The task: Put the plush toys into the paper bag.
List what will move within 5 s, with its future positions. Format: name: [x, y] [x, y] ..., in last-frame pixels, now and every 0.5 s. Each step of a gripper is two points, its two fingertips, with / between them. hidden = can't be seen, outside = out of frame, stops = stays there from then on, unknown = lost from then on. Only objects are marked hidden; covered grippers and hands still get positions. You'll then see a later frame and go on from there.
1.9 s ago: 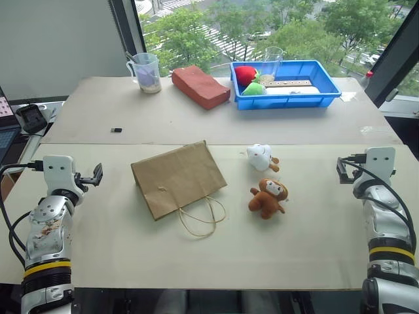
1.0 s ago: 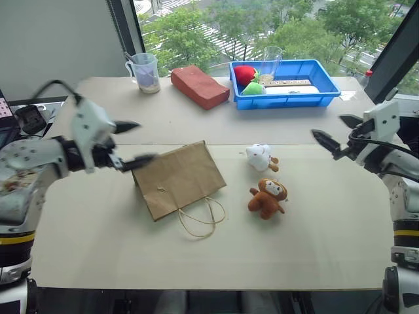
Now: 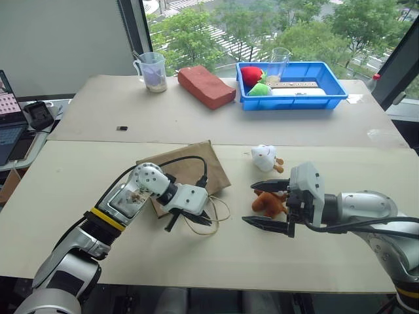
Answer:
brown paper bag: [183, 179] [185, 173] [180, 174] [169, 163] [160, 163] [164, 164] [166, 165] [167, 165] [165, 167] [163, 169] [160, 169]
brown monkey plush toy: [268, 198] [268, 198] [268, 198] [268, 198] [268, 198] [268, 198] [268, 198] [265, 196] [226, 189] [186, 183] [162, 179]
left gripper: [211, 225]/[211, 221] [221, 177]/[222, 173] [212, 165]/[214, 162] [183, 108]/[184, 103] [170, 97]/[172, 92] [187, 137]/[188, 133] [189, 141]/[189, 139] [187, 142]/[188, 139] [186, 140]/[187, 136] [185, 137]/[186, 134] [183, 137]/[184, 133]
right gripper: [242, 218]/[250, 186] [237, 213]/[244, 194] [193, 195]/[199, 184] [177, 183]/[183, 175] [177, 184]/[182, 176] [188, 166]/[199, 152] [256, 198]/[269, 176] [255, 188]/[260, 184] [229, 181]/[238, 171] [204, 174]/[217, 158] [209, 164]/[222, 144]

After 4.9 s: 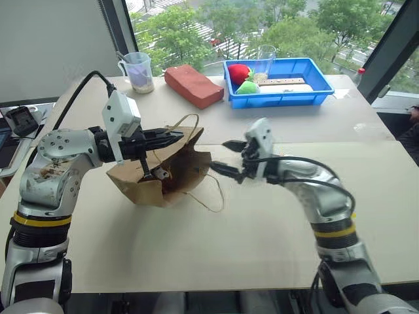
brown paper bag: [160, 169] [160, 170] [160, 170] [159, 170] [160, 170] [162, 169] [166, 167] [175, 164] [191, 164] [197, 164] [199, 162]
brown monkey plush toy: [162, 179] [162, 179] [162, 179] [162, 179] [162, 179] [163, 178] [167, 176] [170, 175] hidden hidden hidden
white plush toy: hidden hidden [227, 159] [205, 163] [189, 164] [185, 164] [188, 161] [190, 158] hidden hidden hidden
left gripper: [183, 137]/[184, 133] [183, 136]/[184, 133] [183, 136]/[184, 133] [184, 136]/[185, 134] [186, 138]/[187, 134] [188, 136]/[189, 133] [192, 131]/[193, 127] [201, 115]/[203, 111] [212, 115]/[213, 111] [195, 139]/[188, 120] [182, 156]/[168, 126]
right gripper: [208, 164]/[222, 144] [214, 161]/[224, 147] [220, 158]/[226, 149] [201, 162]/[207, 153] [183, 167]/[194, 151] [184, 174]/[196, 157] [193, 183]/[201, 174] [201, 176]/[204, 173] [197, 152]/[200, 149] [196, 157]/[199, 154] [196, 158]/[199, 155]

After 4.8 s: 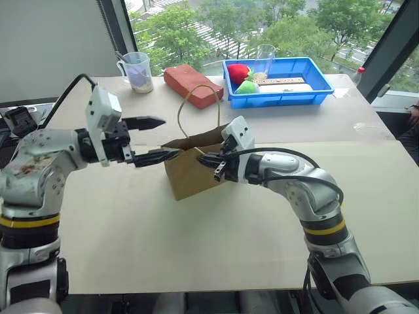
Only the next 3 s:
brown paper bag: [198, 162] [199, 161] [200, 160] [202, 159] [206, 158] [216, 172] [227, 185]
left gripper: [181, 152]/[166, 122] [184, 161]/[170, 133] [187, 169]/[174, 144] [193, 166]/[185, 154] [192, 160]/[191, 158] [179, 169]/[176, 155] [165, 179]/[162, 152]
right gripper: [196, 158]/[199, 155] [196, 157]/[199, 154] [196, 156]/[198, 153] [197, 154]/[207, 139] [200, 145]/[217, 116] [236, 157]/[249, 127] [272, 168]/[282, 137]

